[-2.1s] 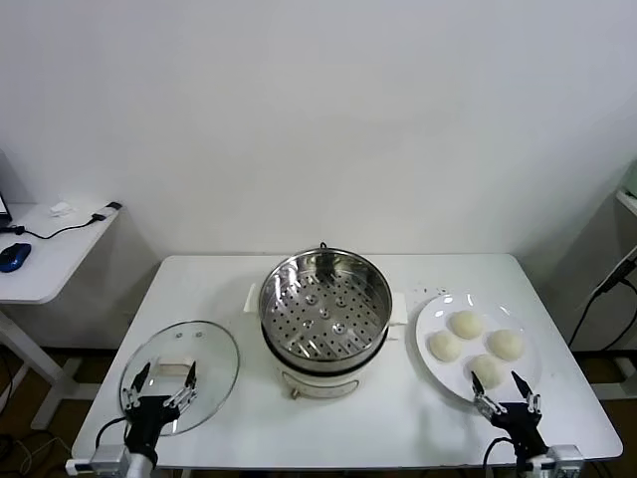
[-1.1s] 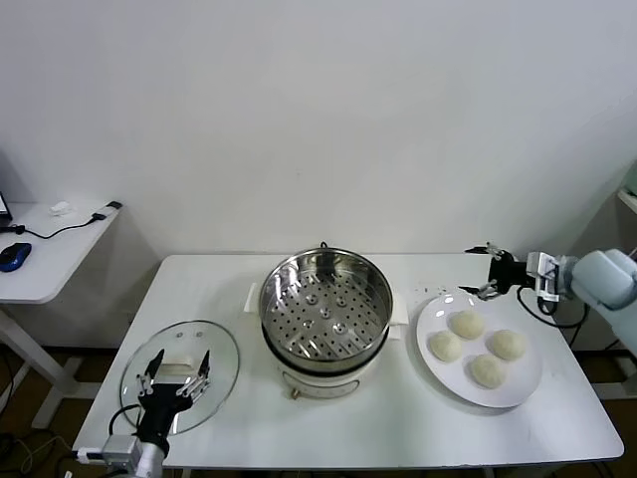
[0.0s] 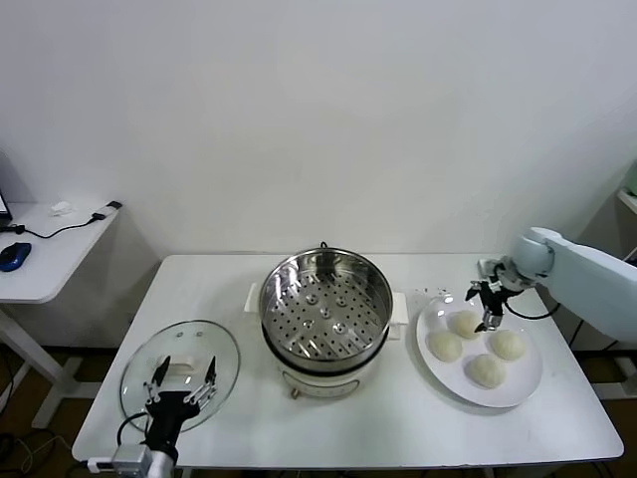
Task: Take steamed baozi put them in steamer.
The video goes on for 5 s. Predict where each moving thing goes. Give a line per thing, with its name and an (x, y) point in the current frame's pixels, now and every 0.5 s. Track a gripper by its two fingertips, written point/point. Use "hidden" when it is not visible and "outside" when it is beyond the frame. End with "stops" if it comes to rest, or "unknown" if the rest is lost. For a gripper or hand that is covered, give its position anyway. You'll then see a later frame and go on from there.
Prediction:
white baozi: (467, 324) (465, 324) (459, 303) (414, 266) (350, 264) (332, 279) (325, 283) stops
robot's left gripper: (168, 358)/(211, 358) (174, 360)/(218, 361) (184, 362)/(228, 364) (181, 356)/(224, 358) (180, 354)/(223, 356) (179, 355)/(223, 356) (181, 353)/(224, 355) (181, 351)/(225, 353) (178, 347)/(221, 348) (176, 349)/(219, 350) (175, 351)/(219, 352)
robot's right gripper: (471, 303)/(478, 334) (470, 309)/(475, 336) (468, 294)/(473, 315) (387, 229)/(403, 251) (325, 261)/(351, 271) (320, 276)/(345, 280) (307, 276)/(341, 283) (331, 247)/(366, 266) (446, 263)/(466, 298) (462, 312)/(471, 349) (454, 328)/(459, 363)

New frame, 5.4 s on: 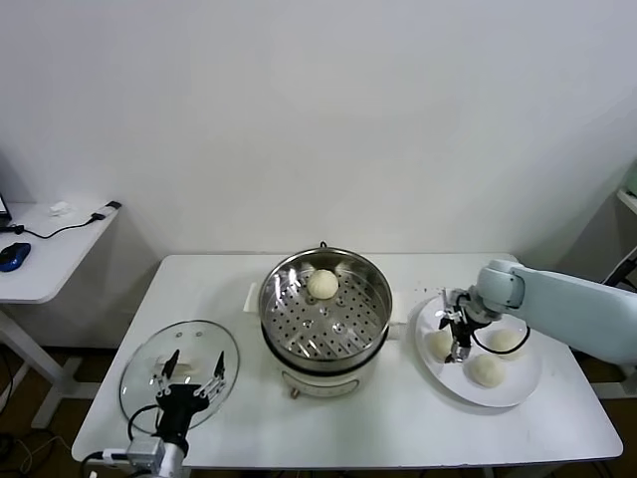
white baozi: (443, 345) (424, 301) (405, 258) (372, 265) (336, 286) (300, 307) (294, 311) stops
robot's left gripper: (176, 351)/(220, 353) (180, 351)/(223, 353) (186, 348)/(229, 351) (188, 347)/(231, 350) (186, 349)/(230, 351) (185, 348)/(228, 351) (187, 347)/(230, 350) (191, 349)/(234, 352) (192, 352)/(235, 355) (196, 355)/(238, 359) (197, 357)/(239, 361)
robot's right gripper: (445, 329)/(448, 361) (446, 317)/(450, 343) (402, 240)/(405, 267) (315, 260)/(318, 288) (297, 290)/(299, 317) (292, 292)/(294, 327) (327, 252)/(334, 288) (455, 263)/(469, 298) (500, 317)/(516, 354) (496, 343)/(509, 380) (488, 353)/(498, 388)

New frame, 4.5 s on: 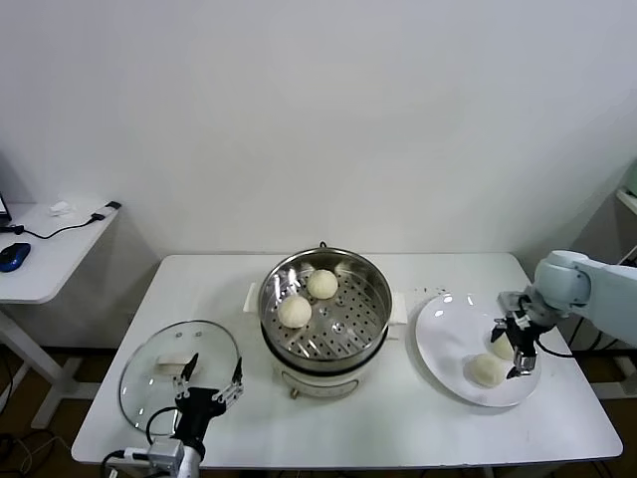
white baozi: (487, 370) (486, 367) (483, 357) (430, 277) (353, 286) (335, 328) (324, 345) stops
robot's right gripper: (496, 343)/(509, 380) (488, 353)/(498, 388) (483, 348)/(493, 375) (422, 253)/(438, 279) (326, 277)/(357, 294) (321, 322)/(354, 330) (311, 340)/(342, 347) (302, 337)/(342, 346) (329, 283)/(368, 301) (444, 246)/(469, 277) (503, 293)/(519, 327)

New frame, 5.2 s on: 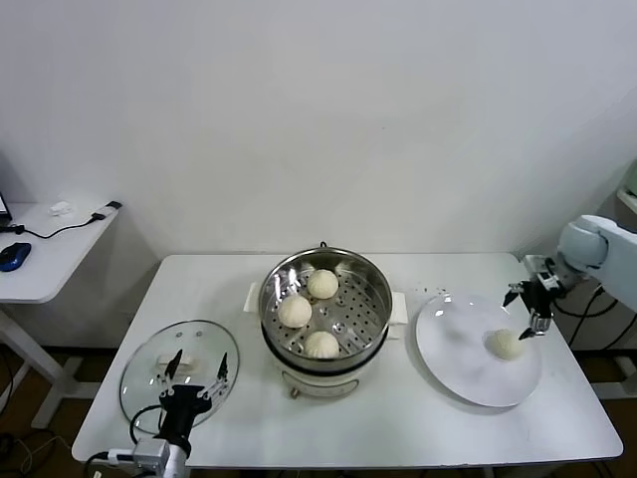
white baozi: (507, 344) (506, 343) (506, 343) (489, 320) (421, 270) (351, 279) (355, 301) (358, 309) stops
robot's left gripper: (180, 352)/(223, 354) (180, 353)/(223, 356) (181, 353)/(224, 356) (183, 353)/(226, 356) (181, 347)/(225, 351) (184, 345)/(227, 349) (183, 347)/(227, 350) (183, 348)/(226, 351) (182, 347)/(225, 349) (164, 343)/(207, 341) (146, 341)/(190, 339)
robot's right gripper: (509, 307)/(523, 340) (510, 324)/(520, 358) (510, 330)/(517, 355) (499, 307)/(506, 332) (411, 239)/(417, 267) (357, 269)/(362, 297) (364, 289)/(368, 316) (365, 291)/(369, 319) (358, 261)/(365, 296) (372, 172)/(358, 206) (447, 169)/(415, 191)

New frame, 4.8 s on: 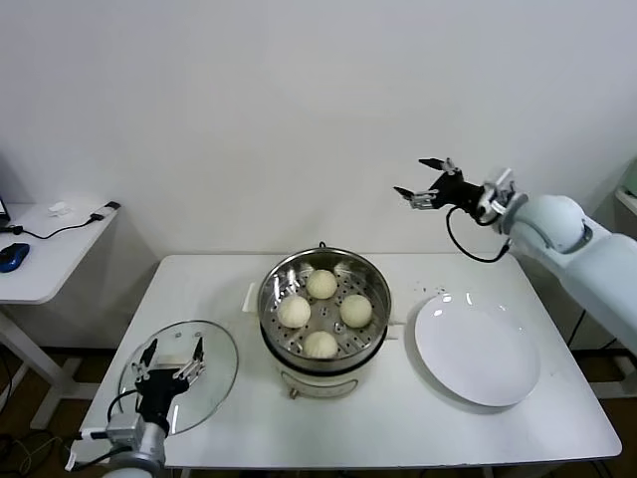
glass lid with white handle: (179, 377) (179, 377) (179, 377) (179, 377) (179, 377) (179, 377) (179, 377) (176, 373) (156, 350) (172, 308) (234, 294)
robot's left gripper: (154, 341)/(198, 338) (133, 341)/(179, 342) (112, 345)/(160, 351) (132, 366)/(158, 383) (145, 360)/(161, 378) (157, 347)/(169, 365) (162, 349)/(167, 358) (167, 350)/(167, 352) (139, 331)/(141, 333) (137, 276)/(139, 278) (212, 262)/(214, 264)
robot's right gripper: (426, 162)/(399, 188) (472, 239)/(437, 251) (501, 347)/(463, 351) (519, 360)/(478, 359) (525, 367)/(483, 364) (529, 370)/(487, 366) (527, 370)/(485, 367) (524, 372)/(482, 369) (522, 367)/(480, 365) (513, 363)/(471, 364) (508, 360)/(466, 362)

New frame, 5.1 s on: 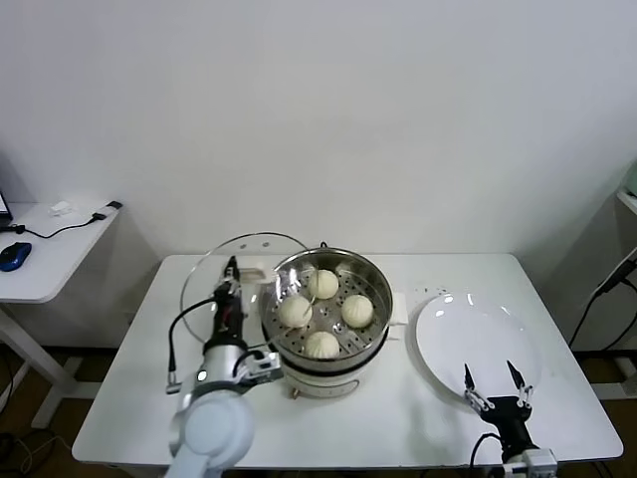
glass lid with white handle: (249, 293) (301, 298) (327, 302) stops
robot's left gripper: (226, 259)/(227, 262) (288, 257)/(289, 259) (311, 266)/(312, 269) (316, 269)/(317, 271) (314, 272)/(314, 274) (317, 270)/(317, 277) (327, 265)/(331, 289) (314, 266)/(332, 296) (205, 265)/(250, 281) (137, 320)/(184, 321) (138, 352)/(183, 352)
robot's right gripper: (509, 361)/(466, 364) (517, 370)/(473, 372) (519, 375)/(476, 376) (518, 375)/(474, 376) (519, 375)/(475, 376) (518, 373)/(474, 375) (514, 373)/(471, 376) (507, 370)/(465, 374) (497, 358)/(456, 361) stops

